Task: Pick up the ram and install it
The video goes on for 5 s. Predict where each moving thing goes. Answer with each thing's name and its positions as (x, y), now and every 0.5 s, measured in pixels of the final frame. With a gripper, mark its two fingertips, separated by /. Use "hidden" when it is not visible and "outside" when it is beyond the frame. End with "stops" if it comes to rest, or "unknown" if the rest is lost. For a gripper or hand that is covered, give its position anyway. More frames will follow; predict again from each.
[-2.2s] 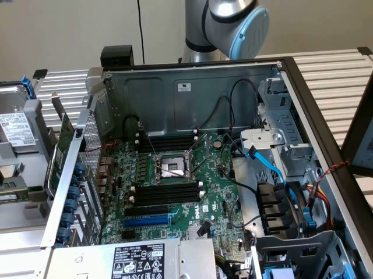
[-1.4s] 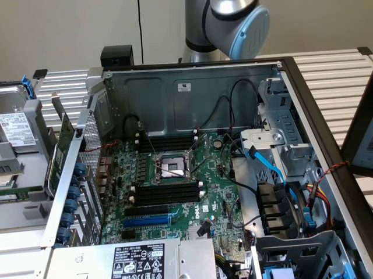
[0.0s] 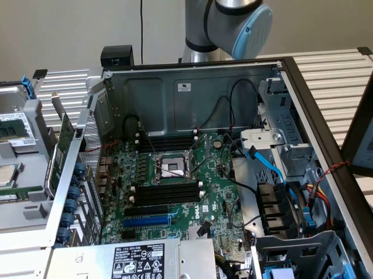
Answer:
green RAM stick: (0, 131) (0, 119) (0, 105) (7, 97) (18, 91) (32, 87) (47, 85) (62, 83) (77, 82) (93, 80) (108, 79)
black two-finger gripper: outside outside (2, 103)/(3, 100) (14, 95)/(15, 92) (28, 90)/(29, 86) (42, 86)/(44, 82) (58, 83)/(59, 80) (73, 81)/(75, 77) (89, 80)/(90, 76) (105, 78)/(105, 75) (121, 78)/(121, 74)

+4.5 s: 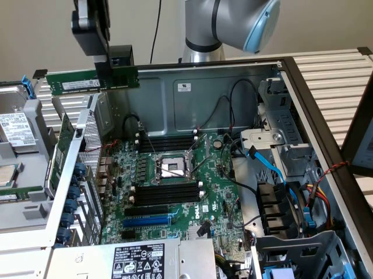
green RAM stick: (93, 80) (108, 79) (123, 78) (136, 77) (149, 75) (153, 75) (156, 75) (158, 75) (159, 75) (159, 75) (160, 79)
black two-finger gripper: (105, 78)/(105, 75) (121, 78)/(121, 74) (135, 77)/(136, 73) (149, 75)/(149, 71) (162, 73)/(162, 70) (165, 73)/(165, 70) (168, 73)/(168, 70) (170, 73)/(170, 70) (171, 73)/(171, 70) (171, 73)/(171, 70) (171, 77)/(171, 74)

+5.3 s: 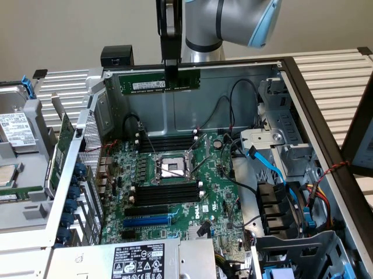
green RAM stick: (160, 82) (161, 87) (162, 93) (162, 99) (163, 105) (163, 108) (163, 111) (164, 116) (164, 121) (165, 127) (165, 134)
black two-finger gripper: (171, 80)/(171, 77) (172, 86)/(172, 83) (173, 92)/(173, 88) (173, 98)/(173, 94) (173, 103)/(173, 100) (173, 107)/(173, 103) (174, 110)/(174, 106) (174, 115)/(174, 111) (175, 120)/(175, 116) (175, 126)/(175, 122) (175, 132)/(175, 129)

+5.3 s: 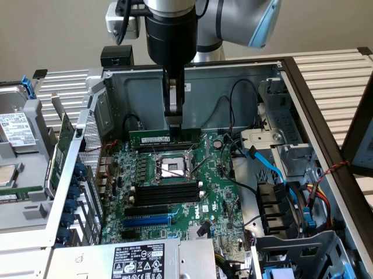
green RAM stick: (165, 138) (166, 143) (166, 149) (166, 153) (167, 158) (167, 163) (166, 174) (166, 179) (167, 182) stops
black two-finger gripper: (175, 137)/(175, 133) (176, 142)/(176, 138) (176, 148)/(176, 144) (176, 152)/(176, 149) (176, 157)/(176, 153) (176, 163)/(176, 159) (176, 174)/(176, 170) (176, 178)/(176, 175) (177, 181)/(177, 177) stops

